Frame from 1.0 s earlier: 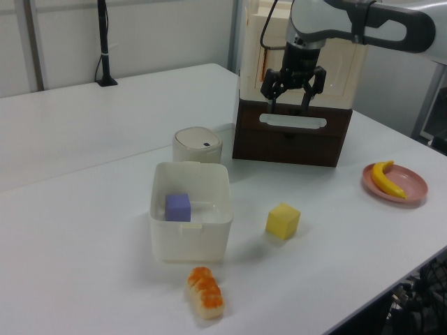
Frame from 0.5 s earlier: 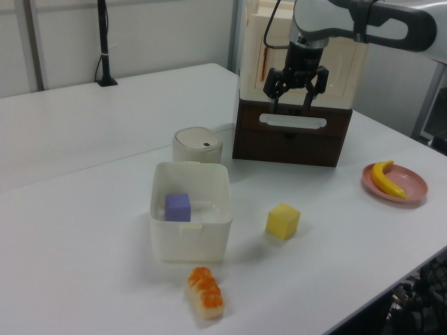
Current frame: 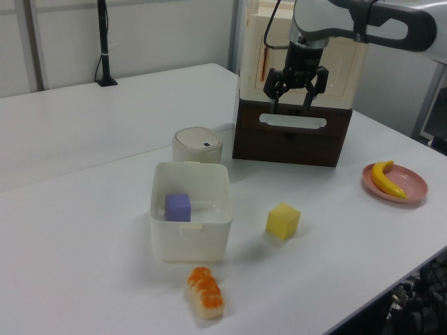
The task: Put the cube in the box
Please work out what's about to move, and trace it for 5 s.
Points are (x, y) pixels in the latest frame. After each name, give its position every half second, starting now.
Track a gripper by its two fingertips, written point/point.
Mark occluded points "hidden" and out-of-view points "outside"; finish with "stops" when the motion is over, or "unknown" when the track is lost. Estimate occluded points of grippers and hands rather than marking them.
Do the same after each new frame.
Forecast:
yellow cube: (283, 221) (283, 221) (283, 221) (283, 221) (283, 221) (280, 215) (269, 193) (236, 153) (206, 158) (205, 207) (190, 230)
gripper: (305, 108)/(274, 111) (302, 139)/(276, 148) (303, 178)/(282, 190) (299, 205)/(280, 220) (298, 209)/(280, 225) (293, 215)/(280, 228) (280, 191)/(267, 201) (247, 151)/(230, 157) (218, 154)/(200, 161) (217, 160)/(191, 170) (224, 157)/(196, 168)

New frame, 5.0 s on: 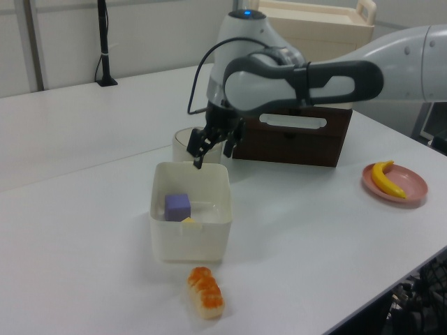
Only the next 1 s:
gripper: (226, 155)/(198, 166) (302, 103)/(271, 106) (317, 99)/(286, 100)

